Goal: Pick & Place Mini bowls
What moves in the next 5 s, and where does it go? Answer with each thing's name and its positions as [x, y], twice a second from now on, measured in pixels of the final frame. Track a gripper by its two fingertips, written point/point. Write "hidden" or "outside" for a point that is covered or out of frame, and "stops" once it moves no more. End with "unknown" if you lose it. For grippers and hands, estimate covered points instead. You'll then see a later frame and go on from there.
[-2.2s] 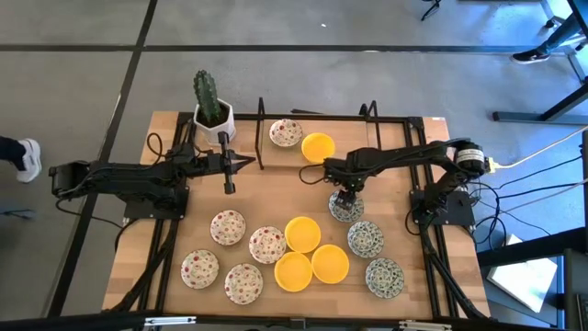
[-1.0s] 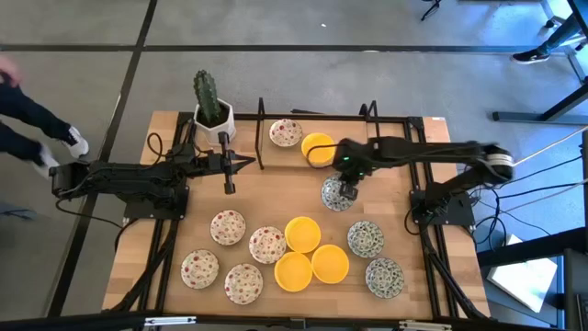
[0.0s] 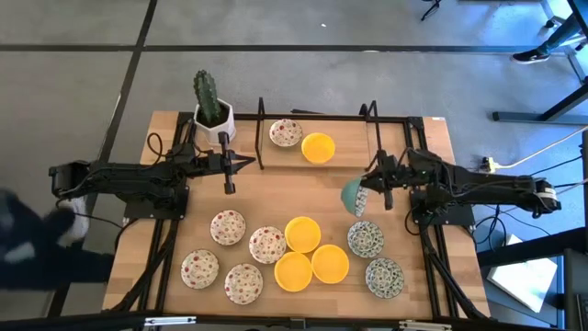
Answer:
blue patterned bowl: [355, 197] [356, 144] [352, 101] [348, 112] [347, 124] stops
robot's right gripper: [357, 179]/[357, 179] [364, 123]/[364, 122] [360, 82]/[360, 81] [350, 97]/[350, 97] [348, 114]/[349, 113] [347, 118]/[347, 118] [347, 118]/[347, 117] [346, 118]/[346, 116] [347, 117]/[348, 113] [348, 109]/[349, 103] [301, 97]/[300, 95]

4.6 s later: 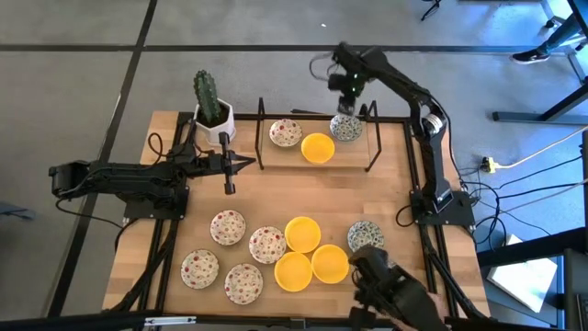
robot's left gripper: [256, 159]/[256, 160] [257, 160]/[257, 161] [257, 160]/[257, 160] [257, 157]/[257, 157] [255, 154]/[255, 154] [255, 153]/[255, 153] [253, 150]/[253, 150] [259, 155]/[259, 155] [247, 176]/[247, 176] [237, 195]/[238, 197] [235, 196]/[237, 206]
robot's right gripper: [343, 103]/[344, 97] [297, 104]/[296, 104] [317, 127]/[317, 127] [370, 130]/[370, 130] [381, 156]/[381, 156] [378, 181]/[377, 181] [381, 196]/[381, 196] [380, 197]/[380, 197] stops

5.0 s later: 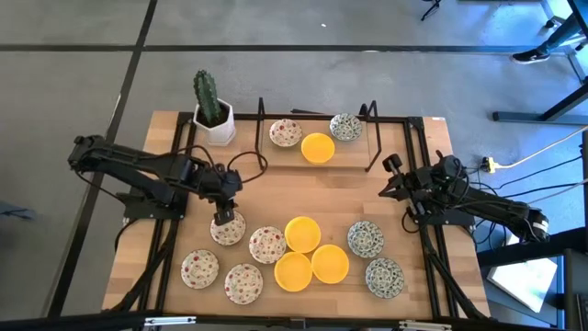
robot's left gripper: [235, 196]/[237, 206] [235, 192]/[238, 203] [236, 193]/[239, 204] [237, 201]/[240, 213] [237, 201]/[240, 213] [237, 201]/[240, 212] [237, 199]/[240, 211] [237, 200]/[240, 212] [237, 200]/[240, 211] [236, 204]/[239, 215] [226, 211]/[229, 222]

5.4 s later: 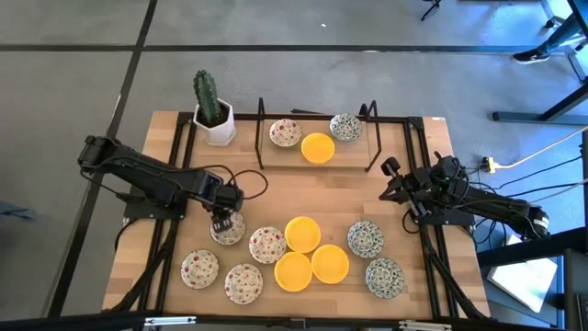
red floral bowl: [228, 227] [228, 227] [249, 184] [271, 141] [281, 126] [283, 130] [285, 133] stops
robot's left gripper: [222, 206]/[225, 216] [226, 208]/[228, 216] [233, 202]/[233, 202] [263, 124]/[263, 124] [279, 113]/[279, 113] [282, 118]/[282, 119] [284, 121]/[284, 121] [287, 120]/[287, 125] [278, 113]/[279, 125] [254, 139]/[254, 140] [250, 163]/[250, 163]
robot's right gripper: [377, 198]/[377, 197] [376, 197]/[376, 196] [376, 197]/[376, 196] [375, 193]/[375, 192] [375, 193]/[375, 191] [375, 193]/[375, 191] [375, 193]/[375, 192] [376, 194]/[375, 192] [376, 194]/[376, 193] [376, 194]/[376, 193] [372, 173]/[372, 172]

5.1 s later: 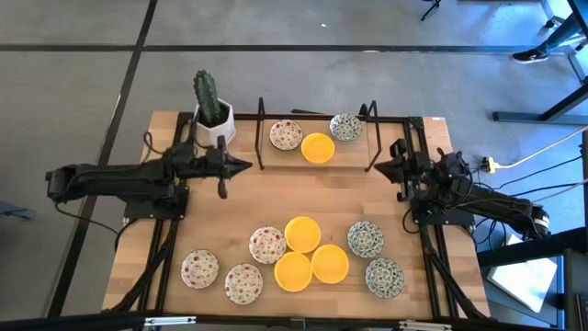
yellow bowl: [302, 234] [302, 234] [302, 234] [303, 235] [304, 235] [305, 235] [307, 232] [318, 220] [339, 198] [359, 198] [374, 209]
robot's left gripper: [252, 164]/[252, 164] [254, 177]/[254, 177] [254, 175]/[254, 175] [254, 174]/[254, 175] [254, 177]/[254, 178] stops
robot's right gripper: [371, 166]/[371, 165] [354, 167]/[354, 166] [306, 213]/[302, 202] [298, 230]/[294, 218] [301, 227]/[297, 215] [302, 227]/[299, 215] [302, 223]/[301, 219] [304, 210]/[304, 210] [312, 190]/[312, 190] [368, 178]/[368, 178] [372, 192]/[372, 192]

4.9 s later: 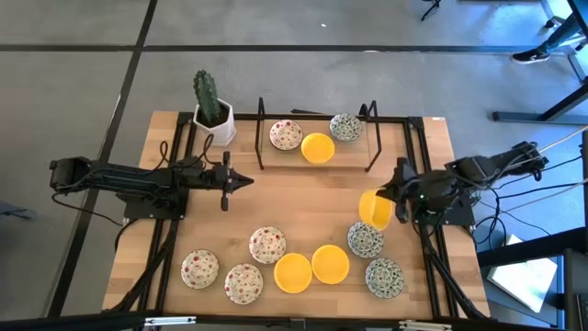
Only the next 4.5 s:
yellow bowl: [376, 210] [375, 183] [355, 148] [334, 138] [325, 140] [320, 142] [320, 143] stops
robot's right gripper: [372, 191]/[372, 191] [372, 170]/[372, 170] [361, 125]/[361, 125] [323, 124]/[323, 124] [319, 126]/[319, 126] [321, 129]/[321, 129] stops

